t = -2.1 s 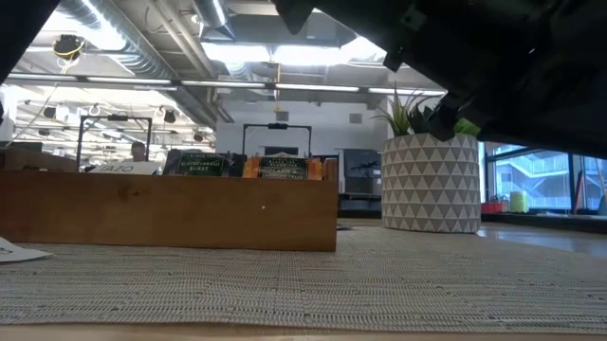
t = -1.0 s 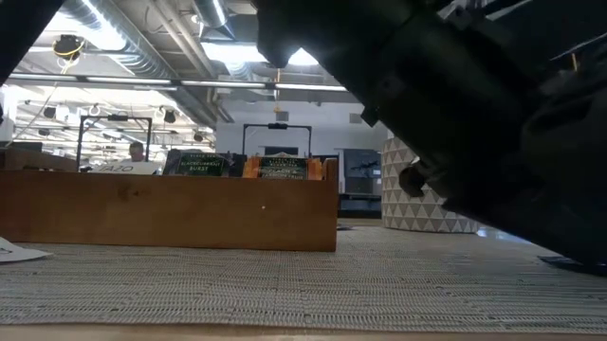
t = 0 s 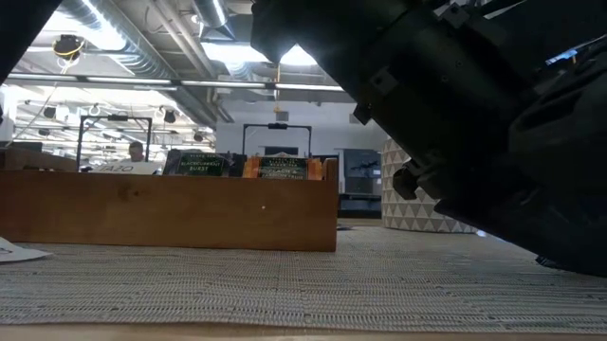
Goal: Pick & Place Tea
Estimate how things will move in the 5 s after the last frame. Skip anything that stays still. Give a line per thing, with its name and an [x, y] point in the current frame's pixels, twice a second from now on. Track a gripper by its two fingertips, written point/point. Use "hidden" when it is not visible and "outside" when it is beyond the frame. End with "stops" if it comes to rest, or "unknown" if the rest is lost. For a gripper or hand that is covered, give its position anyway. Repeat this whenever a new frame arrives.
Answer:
purple tea packet: [588, 265] [588, 265] [588, 265] [588, 265] [588, 265] [586, 265] [588, 207] [523, 13] [450, 8] [394, 2] [396, 5]
robot's left gripper: [592, 292]/outside [592, 294]/outside [591, 294]/outside [591, 294]/outside [591, 294]/outside [591, 294]/outside [520, 101]/[542, 94] outside outside outside outside

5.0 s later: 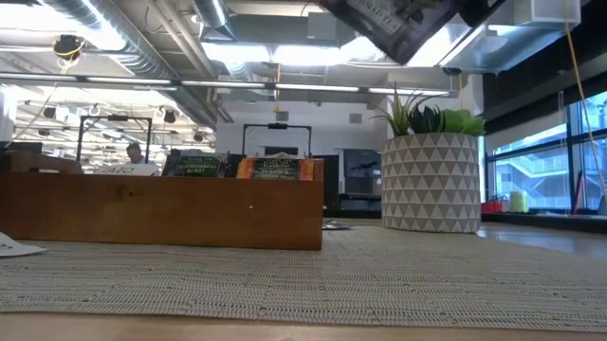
purple tea packet: [396, 5] [387, 37] [353, 29] [321, 25] [310, 19] [301, 11] [281, 19] [242, 39] [204, 55] [184, 117] [191, 136]
robot's left gripper: outside outside outside outside outside outside outside [286, 1]/[286, 0] [203, 41]/[203, 40] [192, 92]/[192, 91] [198, 121]/[198, 120]
robot's right gripper: outside [411, 23]/[410, 24] [392, 4]/[391, 6] [356, 3]/[356, 6] [350, 6]/[349, 9] outside/[328, 0] [323, 2]/[323, 5] outside outside outside outside

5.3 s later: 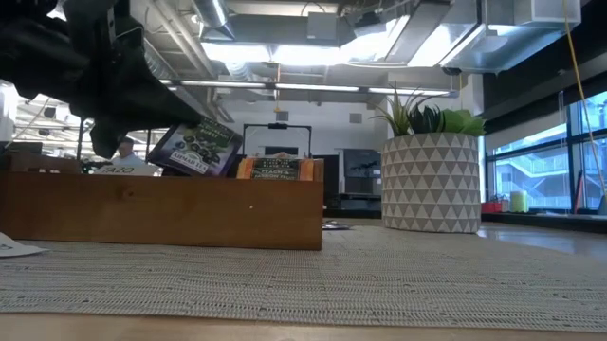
purple tea packet: [195, 147] [196, 156] [197, 188] stops
robot's left gripper: [199, 120]/[200, 120] [200, 120]/[200, 119] [203, 117]/[205, 108] [227, 24]/[225, 7] [265, 94]/[265, 84] [260, 135]/[261, 127] [261, 145]/[263, 139] [263, 153]/[265, 148] [253, 168]/[254, 164] [246, 179]/[247, 176] [245, 181]/[245, 178]
robot's right gripper: outside outside outside outside [350, 79]/[353, 85] [334, 97]/[339, 104] [329, 99]/[329, 105] [316, 107]/[316, 111] [309, 128]/[308, 129] [317, 204]/[311, 201] [327, 230]/[322, 225]

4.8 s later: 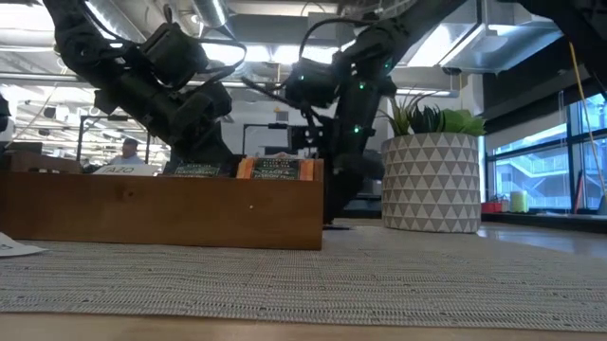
purple tea packet: [331, 227] [329, 227] [327, 226] [321, 225] [309, 218] hidden hidden hidden hidden [257, 110] [236, 61]
robot's left gripper: [245, 181]/[246, 178] [245, 180]/[245, 178] [245, 180]/[245, 178] [245, 180]/[245, 178] [250, 175]/[252, 170] [247, 178]/[254, 169] [246, 180]/[252, 171] [248, 177]/[250, 174] [249, 175]/[249, 175] [236, 93]/[236, 93] [220, 51]/[220, 51]
robot's right gripper: [324, 224]/[318, 219] [331, 231]/[327, 228] [330, 232]/[330, 232] [317, 211]/[317, 211] [309, 202]/[309, 202] [287, 191]/[287, 191] [275, 183]/[275, 183] [270, 180]/[270, 180] [284, 158]/[286, 154] [277, 106]/[281, 110] [256, 66]/[260, 75]

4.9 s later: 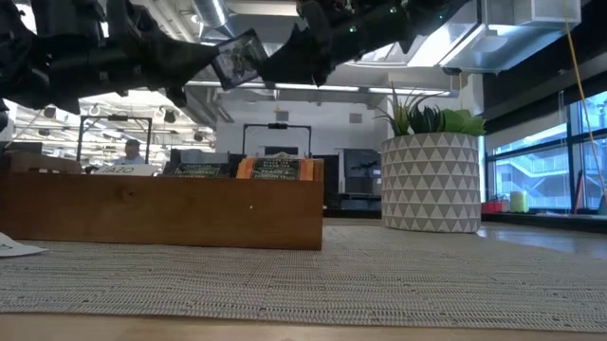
purple tea packet: [239, 60] [224, 65] [209, 70] [194, 76] [194, 117] [193, 158] [193, 191] stops
robot's left gripper: [220, 52]/[220, 52] [220, 52]/[220, 52] [221, 95]/[220, 94] [218, 117]/[217, 115] [220, 108]/[219, 106] [220, 108]/[219, 106] [218, 116]/[217, 113] [215, 154]/[215, 153] [213, 160]/[213, 158] [213, 175]/[214, 175] [219, 210]/[220, 210]
robot's right gripper: [258, 70]/[262, 78] [256, 69]/[257, 69] [259, 48]/[259, 49] [229, 78]/[229, 78] [229, 140]/[229, 140] [231, 142]/[231, 145] [258, 123]/[259, 131] [243, 139]/[248, 141] [242, 139]/[250, 142] [238, 142]/[244, 146] [245, 155]/[251, 158]

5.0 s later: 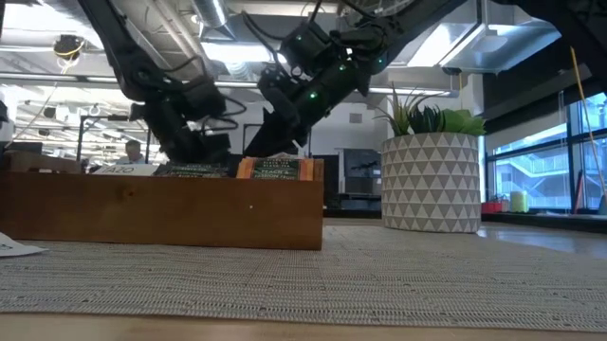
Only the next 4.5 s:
robot's left gripper: [219, 210]/[220, 210] [218, 215]/[220, 215] [229, 215]/[230, 215] [236, 231]/[237, 231] [242, 236]/[243, 235] [244, 235]/[244, 235] [245, 235]/[245, 234] [239, 216]/[240, 216] [232, 154]/[233, 152] [234, 104]/[233, 99]
robot's right gripper: [245, 155]/[251, 158] [246, 156]/[252, 159] [246, 156]/[252, 159] [249, 159]/[255, 163] [273, 189]/[284, 195] [275, 218]/[288, 225] [279, 221]/[284, 224] [285, 213]/[286, 214] [301, 161]/[302, 161] [283, 89]/[283, 89]

